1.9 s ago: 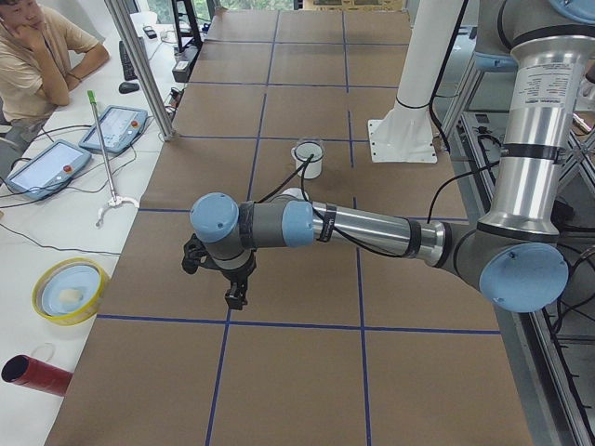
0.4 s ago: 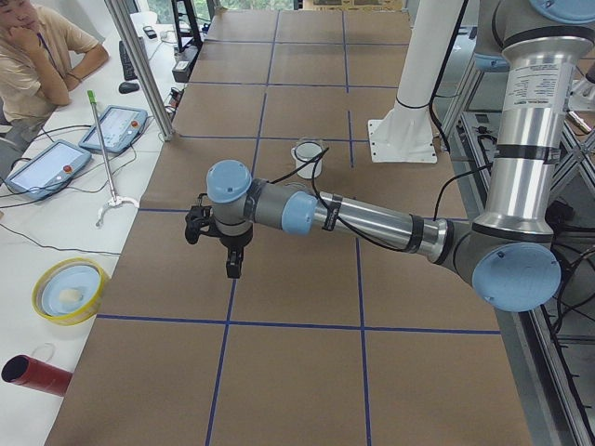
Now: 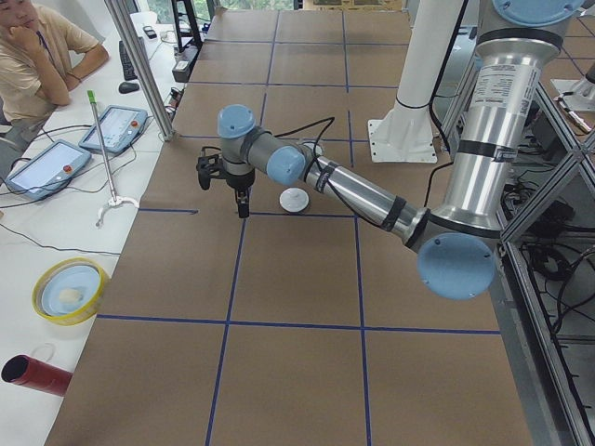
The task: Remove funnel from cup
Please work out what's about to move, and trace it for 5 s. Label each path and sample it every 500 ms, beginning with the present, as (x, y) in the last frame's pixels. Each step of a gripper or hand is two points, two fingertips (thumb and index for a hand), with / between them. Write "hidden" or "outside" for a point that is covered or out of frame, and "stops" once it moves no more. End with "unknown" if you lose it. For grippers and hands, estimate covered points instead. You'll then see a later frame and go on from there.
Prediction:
clear glass funnel: (308, 151) (308, 151) (308, 151) (308, 151) (308, 150) (308, 150) (293, 132) (265, 139) (234, 152) (208, 163) (209, 168)
human hand on the left: (33, 29)/(6, 30) (30, 29)/(4, 31) (26, 30)/(3, 32) (20, 32)/(1, 34) (19, 30)/(5, 28) (24, 25)/(16, 13) (28, 27)/(18, 18) (29, 26)/(21, 17) (29, 24)/(25, 14) stops
robot's left gripper: (244, 217)/(242, 192) (268, 162)/(260, 143) (295, 145)/(285, 131) (303, 146)/(294, 134) (306, 148)/(300, 141) (306, 141)/(306, 140) (291, 124)/(291, 124) (242, 121)/(242, 121) (207, 138)/(206, 138) (199, 151)/(199, 150) (202, 153)/(201, 152)

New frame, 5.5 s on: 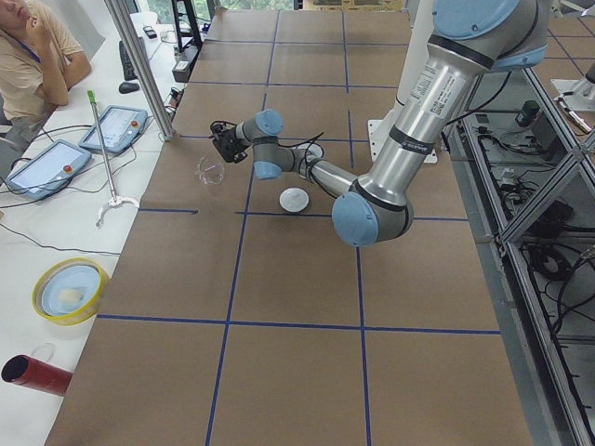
round white lid: (294, 200) (294, 200) (294, 200) (294, 200) (294, 200) (294, 200) (294, 200) (295, 197) (297, 194) (295, 168) (294, 142)
robot's left gripper: (226, 158)/(213, 140) (251, 164)/(236, 145) (273, 179)/(261, 162) (294, 189)/(284, 173) (301, 198)/(294, 181) (301, 200)/(294, 183) (300, 204)/(293, 187) (298, 203)/(294, 192) (299, 193)/(296, 187) (286, 154)/(282, 147) (297, 140)/(293, 134)

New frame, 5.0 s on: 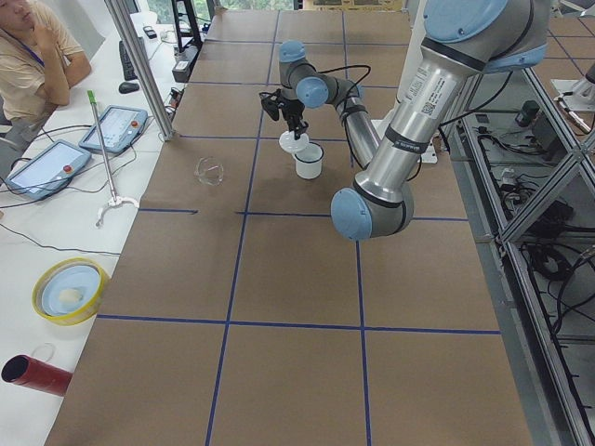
round white lid: (294, 141) (303, 145) (307, 147) stops
human hand on the left: (36, 30)/(33, 17) (36, 30)/(31, 20) (35, 30)/(30, 21) (35, 30)/(30, 21) (35, 30)/(30, 21) (36, 29)/(31, 20) (37, 29)/(33, 20) (38, 34)/(42, 29) (39, 38)/(50, 38) (36, 43)/(51, 47) (28, 49)/(41, 55)
robot's left gripper: (298, 140)/(293, 134) (309, 143)/(304, 138) (312, 145)/(307, 140) (313, 144)/(308, 140) (314, 147)/(309, 142) (314, 148)/(309, 143) (317, 149)/(306, 138) (283, 158)/(276, 142) (239, 197)/(241, 175) (232, 280)/(242, 249) (245, 304)/(250, 271)

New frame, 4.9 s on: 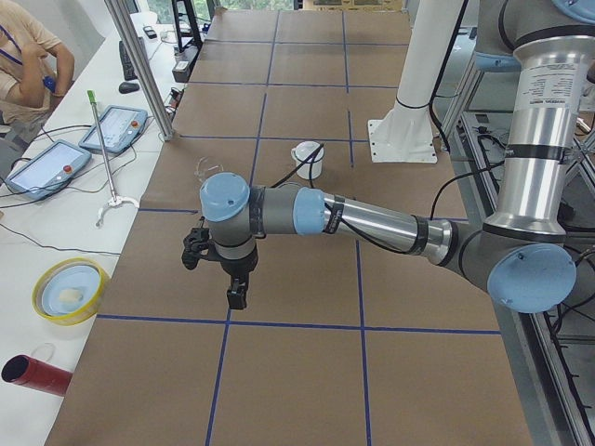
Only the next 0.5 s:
human hand on the left: (30, 46)/(44, 52) (22, 58)/(33, 65)
human hand on the right: (50, 102)/(51, 110) (36, 94)/(39, 101)

